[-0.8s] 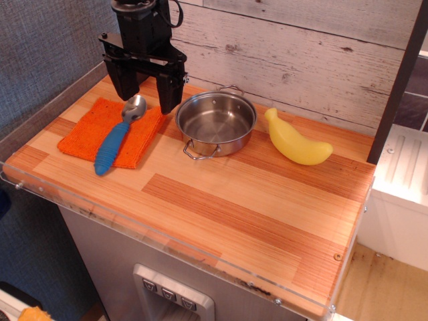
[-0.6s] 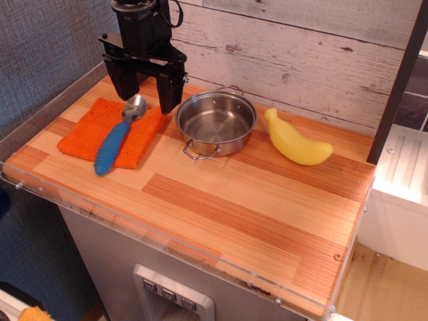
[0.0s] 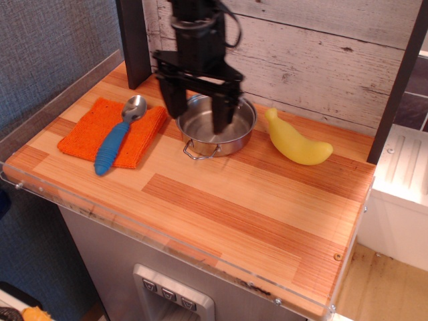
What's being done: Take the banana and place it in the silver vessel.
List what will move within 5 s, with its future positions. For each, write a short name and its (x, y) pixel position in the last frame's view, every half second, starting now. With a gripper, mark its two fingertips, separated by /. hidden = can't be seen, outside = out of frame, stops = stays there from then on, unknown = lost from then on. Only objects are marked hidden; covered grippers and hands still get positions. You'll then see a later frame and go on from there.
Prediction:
yellow toy banana: (296, 142) (298, 142) (311, 144) (323, 146) (323, 144) (321, 141) (301, 133) (256, 118) (211, 103) (212, 114) (213, 116)
black robot gripper: (177, 117)/(219, 132) (250, 126)/(298, 140) (261, 133)/(309, 145) (272, 141)/(320, 151) (280, 147)/(322, 156) (287, 152)/(323, 161) (274, 149)/(304, 158) (230, 133)/(257, 142) (185, 117)/(211, 126) (181, 106)/(217, 119) (180, 92)/(219, 108)

